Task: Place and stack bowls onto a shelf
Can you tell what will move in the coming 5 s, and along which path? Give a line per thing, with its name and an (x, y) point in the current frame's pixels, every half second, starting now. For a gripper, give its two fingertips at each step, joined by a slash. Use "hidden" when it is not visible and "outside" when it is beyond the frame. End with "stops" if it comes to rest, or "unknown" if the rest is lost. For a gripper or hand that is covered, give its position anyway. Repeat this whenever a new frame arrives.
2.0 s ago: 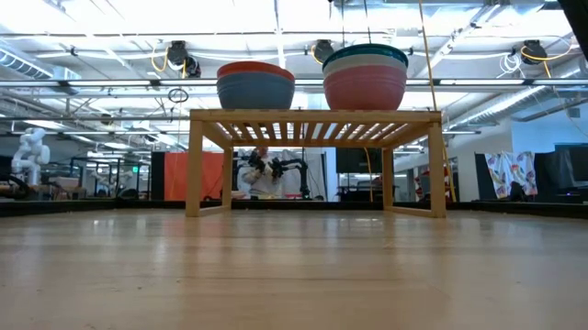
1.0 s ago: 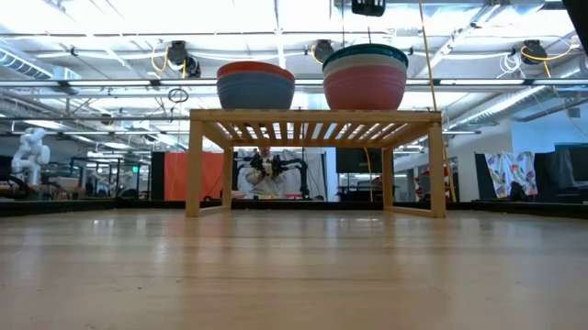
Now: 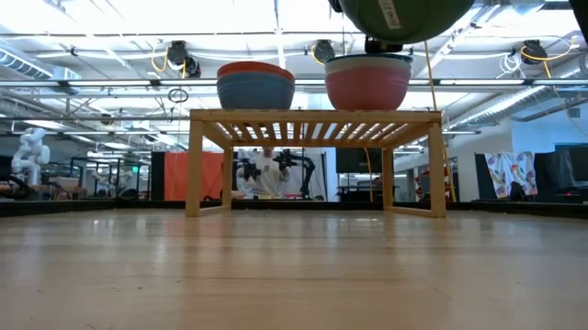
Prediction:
green bowl: (405, 2) (437, 8) (468, 14) (490, 14) (500, 10) (505, 9) (453, 2) (395, 0) (346, 0) (294, 3) (218, 21)
robot's right gripper: (401, 49)/(401, 49) (412, 51)/(412, 51) (452, 85)/(452, 85) (463, 73)/(463, 73) (472, 68)/(472, 68) (466, 67)/(466, 67) (435, 33)/(435, 33) outside (327, 12)/(327, 12) (284, 26)/(284, 26) (240, 59)/(240, 59)

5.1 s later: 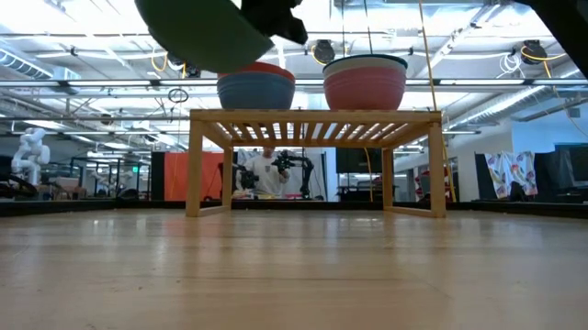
green bowl: (202, 26) (178, 15) (162, 37) (170, 61) (226, 82) (248, 74) (240, 90) (226, 114) (219, 132) (225, 140) (231, 148)
robot's left gripper: outside outside outside outside outside outside outside outside (142, 58)/(137, 48) (161, 65)/(170, 55) (166, 102)/(177, 94)
robot's right gripper: (237, 59)/(237, 59) (219, 43)/(219, 43) (203, 71)/(203, 71) (219, 100)/(219, 100) (267, 123)/(267, 123) (273, 120)/(273, 120) (288, 127)/(288, 127) (274, 159)/(274, 159) (271, 158)/(271, 158) (272, 158)/(272, 158) (277, 161)/(277, 161)

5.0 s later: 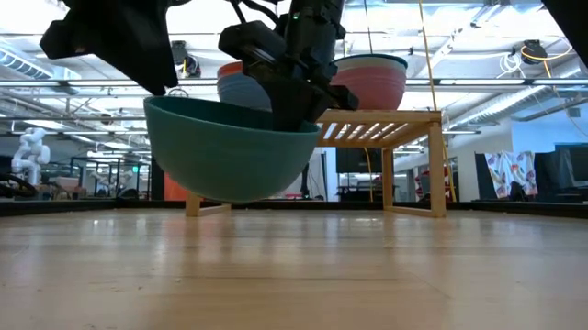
green bowl: (231, 148) (226, 147) (216, 139) (207, 135) (199, 133) (186, 121) (169, 103) (152, 84) (151, 53) (150, 21) (188, 0)
robot's left gripper: (166, 102)/(177, 94) (158, 110)/(168, 103) (161, 129)/(171, 125) (159, 133)/(159, 133) (156, 131)/(157, 131) (157, 131)/(158, 131) (159, 129)/(160, 129) (145, 105)/(146, 105) (126, 81)/(126, 81) (134, 48)/(134, 48) outside
robot's right gripper: (277, 161)/(277, 161) (270, 157)/(270, 157) (268, 156)/(268, 156) (269, 156)/(269, 156) (260, 141)/(264, 145) (244, 126)/(251, 139) (251, 85)/(255, 106) outside/(296, 8) outside outside outside

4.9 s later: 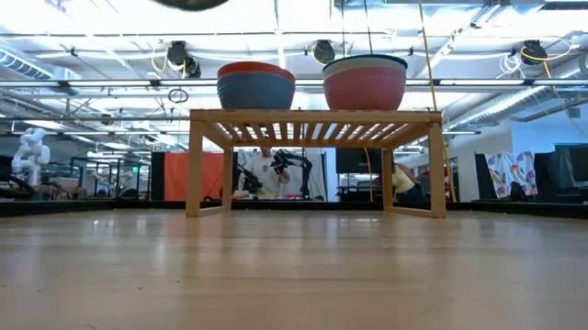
green bowl: (188, 0) hidden (247, 0) (248, 34) (250, 59) (252, 72) (252, 78) (253, 76) (252, 73) (252, 68) (251, 64)
robot's left gripper: outside outside outside (235, 51)/(235, 51) (238, 79)/(238, 79) (238, 82)/(240, 81) (242, 80)/(244, 79) (244, 75)/(245, 74) (244, 72)/(245, 70) (245, 71)/(247, 70) (244, 63)/(245, 61)

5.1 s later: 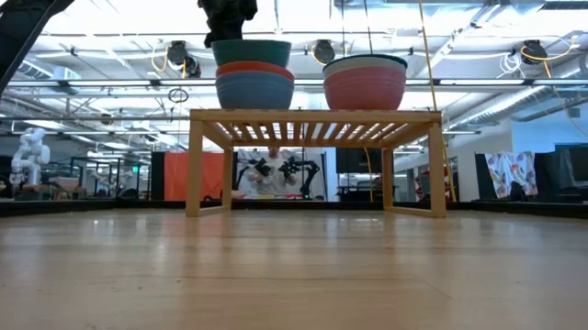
green bowl: (251, 63) (251, 67) (250, 60) (254, 81) stops
robot's left gripper: (244, 61)/(245, 59) (245, 62)/(246, 60) (245, 63)/(246, 62) (248, 70)/(250, 68) (248, 70)/(250, 68) (238, 45)/(239, 43) (212, 19)/(213, 16) (237, 37)/(238, 35) (243, 68)/(243, 67) (246, 68)/(246, 67) (255, 64)/(255, 62)

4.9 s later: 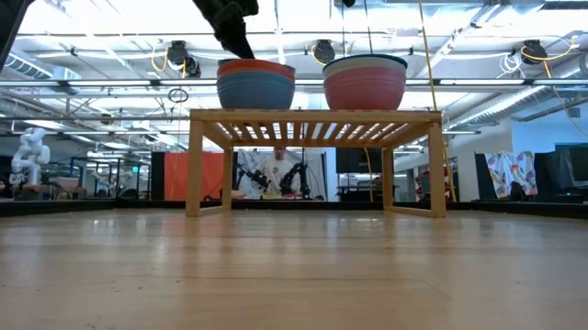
robot's left gripper: (255, 64)/(255, 63) (258, 66)/(258, 65) (260, 72)/(260, 70) (246, 40)/(246, 38) outside outside outside outside outside outside outside
robot's right gripper: outside outside outside/(310, 2) outside outside outside outside outside outside outside outside

